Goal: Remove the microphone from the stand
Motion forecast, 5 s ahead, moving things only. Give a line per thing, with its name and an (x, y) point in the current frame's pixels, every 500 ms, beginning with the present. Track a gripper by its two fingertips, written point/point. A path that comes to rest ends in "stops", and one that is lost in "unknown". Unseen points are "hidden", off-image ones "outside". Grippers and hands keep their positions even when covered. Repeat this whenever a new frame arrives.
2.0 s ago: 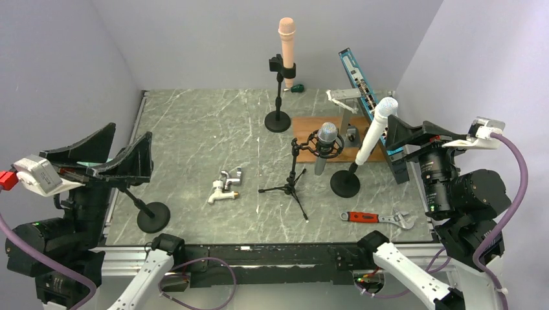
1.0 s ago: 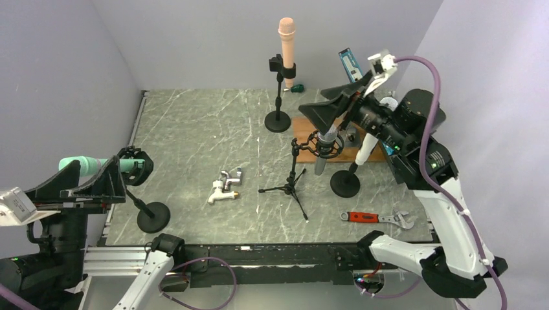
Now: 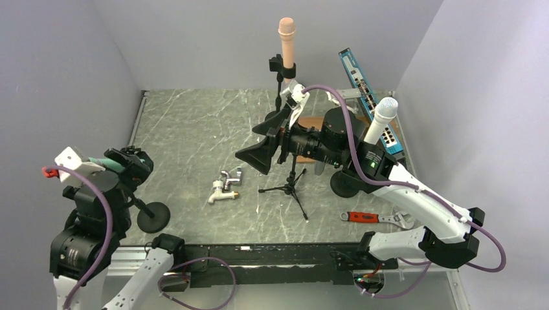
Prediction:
mint green microphone: (99, 166) (99, 166) (100, 162) (97, 159) (68, 156) (103, 144) (197, 155) (202, 156) (210, 150) (211, 138) (220, 135)
robot's left gripper: (110, 179)/(135, 156) (99, 177)/(114, 156) (95, 164)/(105, 149) (92, 158)/(100, 147) (62, 150)/(70, 138) (102, 131)/(113, 127) (204, 142)/(211, 143) (208, 143)/(213, 144) (181, 147)/(202, 147) (125, 164)/(152, 162) (115, 170)/(145, 165)
robot's right gripper: (237, 152)/(253, 129) (240, 155)/(256, 131) (239, 156)/(255, 132) (239, 158)/(254, 134) (238, 158)/(254, 135) (225, 158)/(243, 139) (209, 179)/(223, 157) (208, 175)/(213, 168) (212, 168)/(218, 162) (221, 149)/(228, 143) (233, 144)/(238, 137)

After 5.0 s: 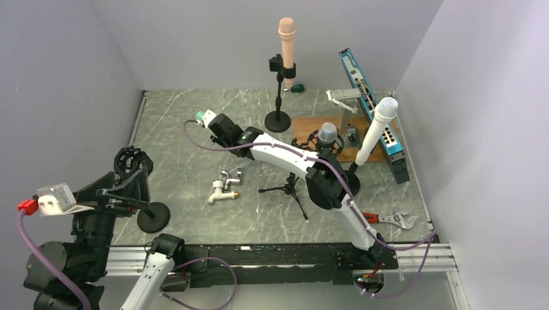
robot's left gripper: (114, 170)/(144, 165) (112, 172)/(143, 166) (116, 172)/(147, 166) (116, 173)/(147, 167) (118, 176)/(149, 170) (120, 174)/(150, 164) (113, 173)/(142, 162) (99, 182)/(126, 172) (93, 187)/(121, 177) (88, 191)/(117, 181) (89, 191)/(117, 181)
robot's right gripper: (233, 143)/(238, 136) (236, 143)/(240, 137) (232, 144)/(236, 138) (228, 152)/(232, 145) (224, 155)/(235, 140) (207, 152)/(224, 133) (185, 161)/(205, 150) (154, 176)/(163, 175) (141, 178)/(147, 177) (143, 175)/(146, 175) (144, 171)/(146, 172)

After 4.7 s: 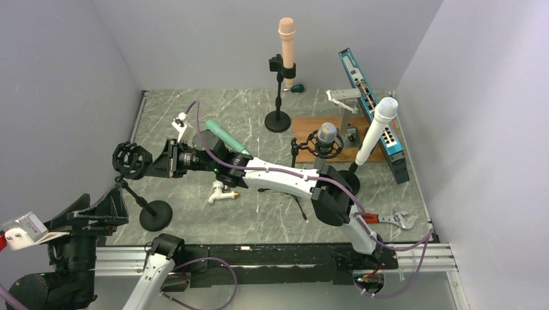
black round-base shock-mount stand: (142, 187) (143, 185) (144, 183) (144, 182) (143, 182) (143, 182) (154, 177) (168, 171) (177, 168) (185, 166) (189, 164)
robot's left gripper: (88, 191)/(117, 181) (89, 192)/(118, 182) (91, 195)/(120, 185) (96, 196)/(124, 186) (97, 196)/(126, 186) (97, 196)/(126, 186) (113, 193)/(140, 184) (134, 189)/(159, 182) (147, 169)/(176, 164) (131, 142)/(163, 135) (136, 134)/(168, 125)
robot's right gripper: (144, 173)/(146, 172) (144, 169)/(147, 169) (147, 164)/(151, 164) (149, 163)/(154, 163) (146, 154)/(149, 154) (145, 156)/(146, 156) (160, 152)/(160, 152) (177, 143)/(177, 143) (187, 140)/(187, 140) (191, 139)/(191, 139) (190, 137)/(197, 137)

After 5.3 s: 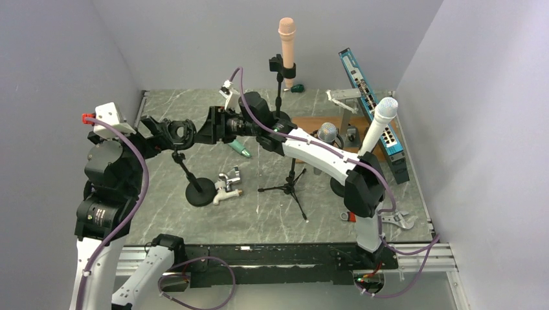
robot's left gripper: (132, 131)/(164, 121) (144, 152)/(174, 148) (163, 161)/(183, 155) (170, 150)/(182, 146) (176, 150)/(182, 147) (179, 149)/(184, 147) (184, 158)/(188, 156) (187, 169)/(191, 167) (170, 174)/(190, 165) (158, 150)/(182, 143) (170, 148)/(176, 147)
robot's right gripper: (193, 139)/(205, 138) (204, 144)/(219, 140) (221, 145)/(236, 140) (226, 145)/(241, 138) (226, 146)/(241, 139) (227, 147)/(241, 140) (228, 148)/(242, 141) (228, 151)/(242, 143) (228, 151)/(241, 144) (230, 150)/(243, 142) (233, 149)/(247, 140)

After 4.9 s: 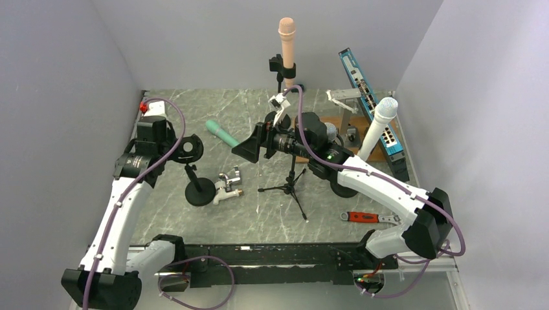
black round-base shock-mount stand: (192, 170) (188, 168) (171, 154) (160, 145) stops
black tripod microphone stand: (298, 174) (298, 174) (298, 174) (298, 174) (298, 174) (298, 174) (298, 174) (298, 174) (297, 173) (291, 171) (280, 169)
grey microphone with mesh head: (324, 147) (324, 147) (324, 147) (324, 147) (324, 147) (324, 147) (324, 147) (324, 147) (323, 146) (316, 145) (303, 144)
robot's left gripper: (170, 148)/(176, 146) (171, 145)/(171, 145) (149, 135)/(149, 135) (129, 129)/(129, 129) (127, 129)/(145, 116) (163, 105)/(183, 102) (243, 120)/(254, 136) (286, 153)/(292, 176) (303, 156)/(306, 166) (298, 158)/(299, 160) (284, 158)/(285, 159)
robot's right gripper: (233, 149)/(247, 140) (233, 149)/(247, 141) (233, 150)/(247, 141) (232, 152)/(247, 143) (222, 154)/(238, 144) (233, 140)/(254, 126) (298, 122)/(326, 110) (315, 129)/(344, 117) (322, 132)/(350, 120) (304, 131)/(333, 119) (303, 134)/(331, 122)

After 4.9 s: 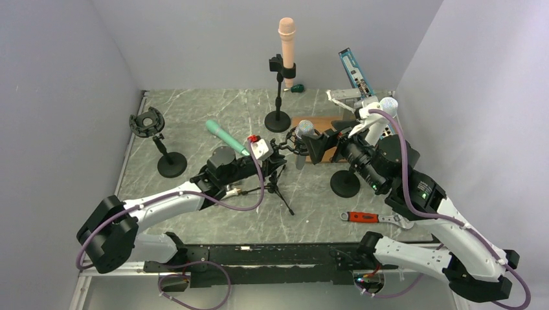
grey microphone with mesh head: (304, 144) (301, 142) (300, 141) (300, 141) (300, 141) (300, 140) (299, 129) (302, 107) (288, 91) (236, 120) (230, 130)
robot's left gripper: (285, 158)/(286, 159) (269, 146)/(281, 162) (266, 138)/(281, 161) (266, 137)/(281, 162) (253, 129)/(272, 153) (253, 129)/(272, 154) (254, 131)/(273, 157) (256, 135)/(275, 161) (234, 130)/(259, 154) (210, 123)/(241, 140) (228, 128)/(242, 135)
robot's right gripper: (303, 134)/(331, 121) (299, 137)/(329, 125) (295, 135)/(325, 123) (293, 129)/(319, 119) (292, 128)/(312, 120) (290, 129)/(307, 122) (289, 115)/(305, 108) (296, 92)/(314, 84) (291, 70)/(309, 61) (225, 101)/(238, 91) (223, 116)/(234, 106)

